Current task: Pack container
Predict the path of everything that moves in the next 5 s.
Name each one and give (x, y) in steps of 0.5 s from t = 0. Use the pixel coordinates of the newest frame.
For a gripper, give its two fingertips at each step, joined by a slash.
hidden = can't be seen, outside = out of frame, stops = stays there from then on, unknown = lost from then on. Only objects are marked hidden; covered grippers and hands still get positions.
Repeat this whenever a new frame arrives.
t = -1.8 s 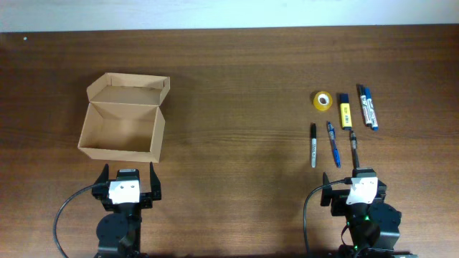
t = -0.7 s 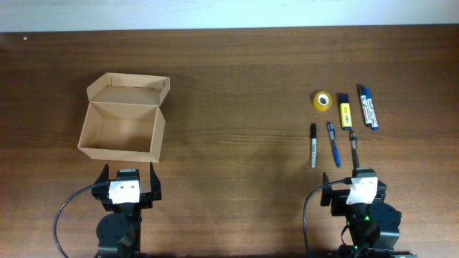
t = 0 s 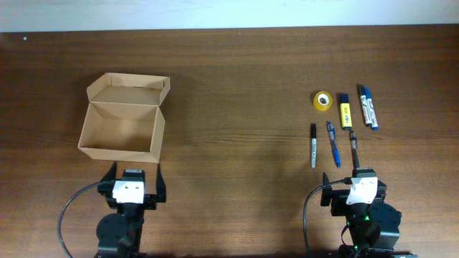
open cardboard box: (125, 118) (125, 118) (125, 118) (125, 118) (125, 118) (149, 106) (180, 97) (211, 100) (219, 109) stops
left gripper: (115, 161)/(159, 164) (116, 153)/(161, 157) (126, 121)/(168, 122) (142, 116)/(167, 116) (157, 120)/(164, 120) (184, 106)/(190, 106) (218, 99)/(224, 99) (248, 107)/(254, 107) (250, 110)/(261, 110) (248, 96)/(271, 96) (189, 59)/(222, 57)

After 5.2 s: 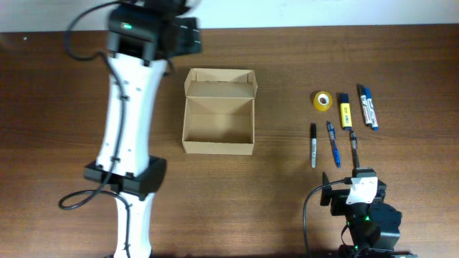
left gripper: (159, 42)/(196, 39) (70, 39)/(103, 33) (66, 43)/(93, 36) stops
right gripper: (325, 173)/(370, 171) (325, 166)/(372, 154) (331, 108)/(372, 105) (303, 106)/(344, 101) (293, 101)/(335, 96) (293, 99)/(335, 96) (293, 99)/(335, 99) (301, 99)/(342, 100) (301, 98)/(342, 99) (300, 101)/(338, 101) (303, 105)/(331, 105)

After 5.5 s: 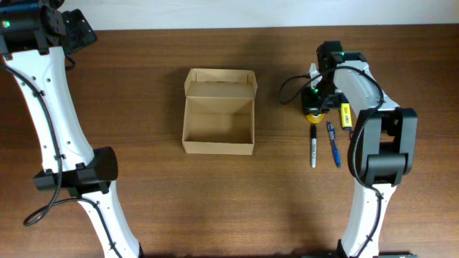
yellow tape roll: (315, 113) hidden hidden hidden hidden (227, 125) stops
yellow highlighter with dark cap: (345, 111) (345, 111) (345, 111) (345, 111) (345, 111) (345, 111) (345, 111) (345, 111) (342, 107) (338, 103) (286, 58)
right gripper: (306, 110)/(323, 110) (271, 118)/(288, 114) (236, 125)/(252, 118) (218, 131)/(235, 120) (244, 119)/(270, 107) (288, 96)/(322, 88) (312, 97)/(341, 94) (336, 99)/(360, 100) (335, 99)/(352, 100) (334, 99)/(344, 99) (280, 62)/(292, 59)

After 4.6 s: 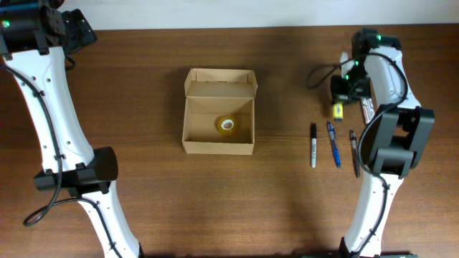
yellow highlighter with dark cap: (338, 102) (279, 63) (228, 101) (219, 120) hidden (219, 142) stops
black-capped whiteboard marker: (364, 105) hidden (364, 105) (364, 105) (364, 105) (364, 105) (364, 105) (364, 105) (363, 105) (359, 105) (342, 98)
right gripper: (334, 99)/(343, 99) (274, 67)/(285, 63) (225, 107)/(230, 98) (219, 130)/(223, 122) (220, 125)/(227, 116) (238, 95)/(250, 86) (285, 97)/(299, 91) (332, 100)/(347, 97) (357, 105)/(371, 103) (356, 109)/(364, 109) (339, 102)/(347, 102)

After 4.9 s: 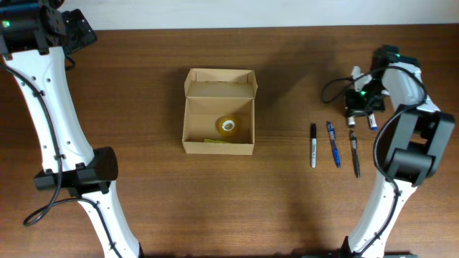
black-capped whiteboard marker: (351, 106) (289, 63) (244, 102) (218, 127) (220, 133) (222, 137) stops
right gripper: (348, 110)/(355, 110) (289, 70)/(296, 67) (248, 107)/(252, 102) (226, 119)/(230, 112) (235, 93)/(243, 85) (296, 61)/(310, 57) (381, 108)/(396, 111) (377, 116)/(392, 119) (364, 110)/(379, 109) (364, 115)/(374, 115) (367, 118)/(374, 118)

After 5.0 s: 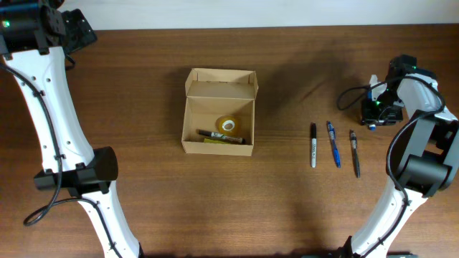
blue-capped whiteboard marker: (370, 108) (352, 82) (267, 72) (219, 105) (220, 131) stops
slim grey permanent marker with black cap: (313, 145) (313, 145) (313, 145) hidden hidden hidden hidden (313, 145) (313, 145) (306, 139) (274, 108)
right gripper: (367, 118)/(374, 118) (350, 92)/(357, 91) (273, 84)/(279, 80) (228, 114)/(231, 108) (225, 132)/(231, 123) (249, 135)/(258, 127) (289, 141)/(301, 137) (313, 150)/(328, 150) (306, 147)/(320, 147) (303, 141)/(310, 140) (278, 118)/(284, 113)

